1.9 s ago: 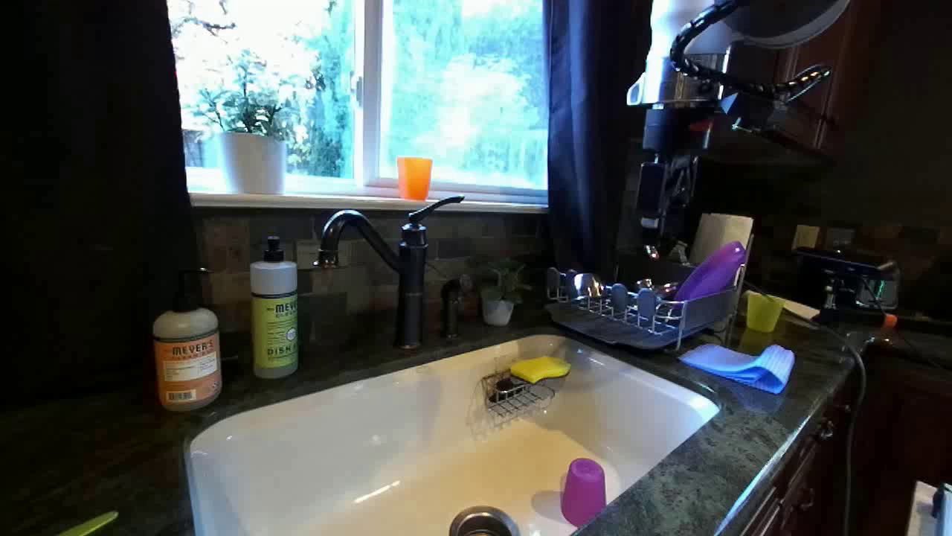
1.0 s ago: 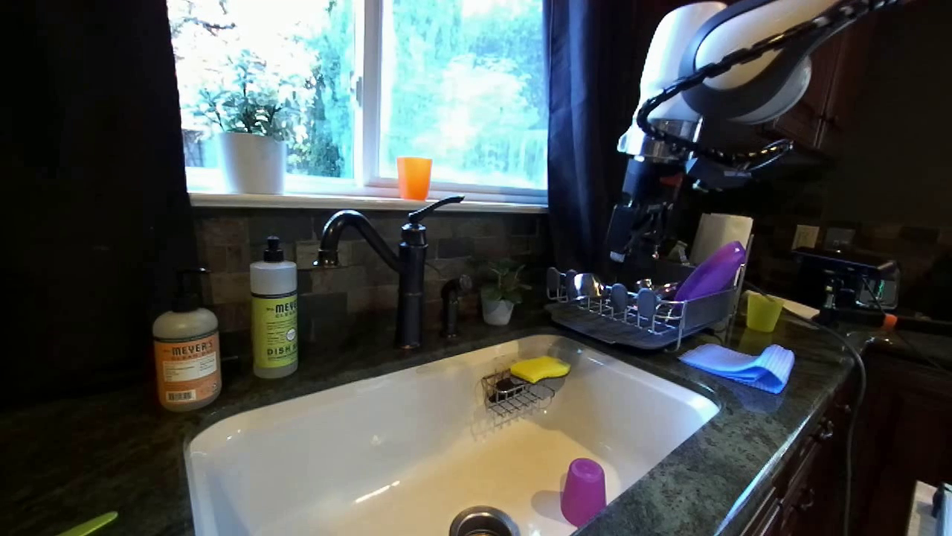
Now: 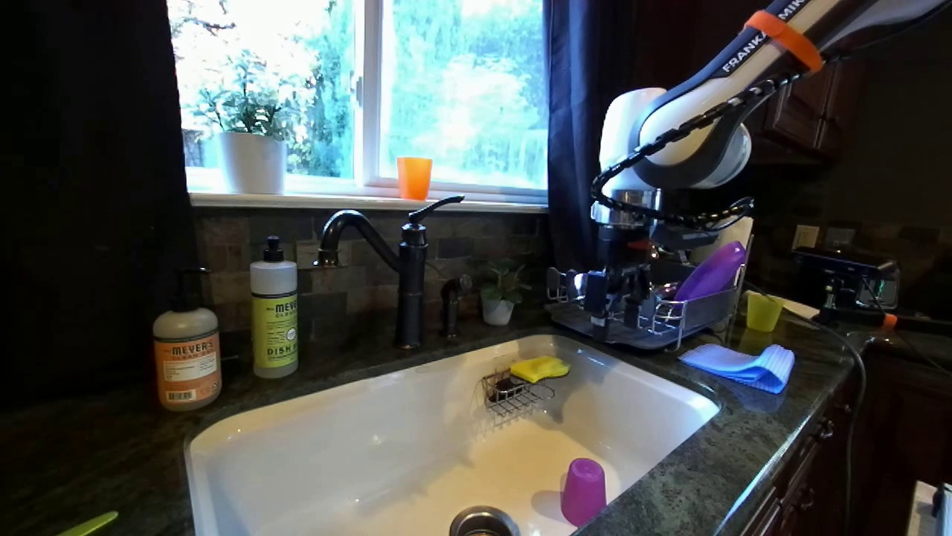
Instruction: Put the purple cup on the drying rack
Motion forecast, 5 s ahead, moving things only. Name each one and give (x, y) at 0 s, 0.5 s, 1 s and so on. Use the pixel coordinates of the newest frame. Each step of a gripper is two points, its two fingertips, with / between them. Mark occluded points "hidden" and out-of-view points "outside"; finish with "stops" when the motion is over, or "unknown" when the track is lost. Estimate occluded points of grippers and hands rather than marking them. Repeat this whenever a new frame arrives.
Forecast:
purple cup: (583, 491) (583, 491) (583, 491) (583, 491) (583, 492) (583, 495) (582, 496) (580, 493) (577, 471) (578, 428) (578, 385)
gripper: (629, 328)/(602, 341) (613, 366)/(591, 381) (606, 417)/(584, 437) (603, 427)/(581, 451) (584, 450)/(560, 475) (582, 467)/(556, 491) (595, 474)/(567, 498) (590, 477)/(569, 494) (585, 441)/(565, 458) (593, 383)/(572, 394) (593, 376)/(571, 386)

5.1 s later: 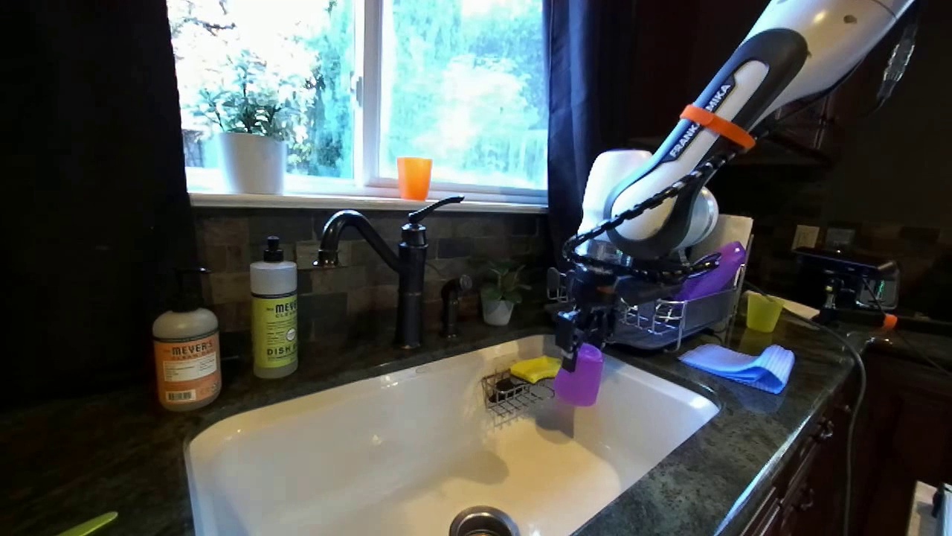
purple cup: (579, 374) (602, 331) (625, 289) (654, 264) (676, 255) (674, 259) (664, 266) (652, 272) (643, 279) (641, 290) (641, 306)
gripper: (591, 361)/(569, 370) (614, 305)/(594, 312) (639, 272)/(620, 275) (673, 253)/(652, 253) (690, 246)/(668, 244) (690, 253)/(667, 252) (677, 258)/(656, 258) (664, 264)/(644, 265) (651, 269)/(632, 271) (654, 280)/(635, 282) (661, 283)/(635, 286)

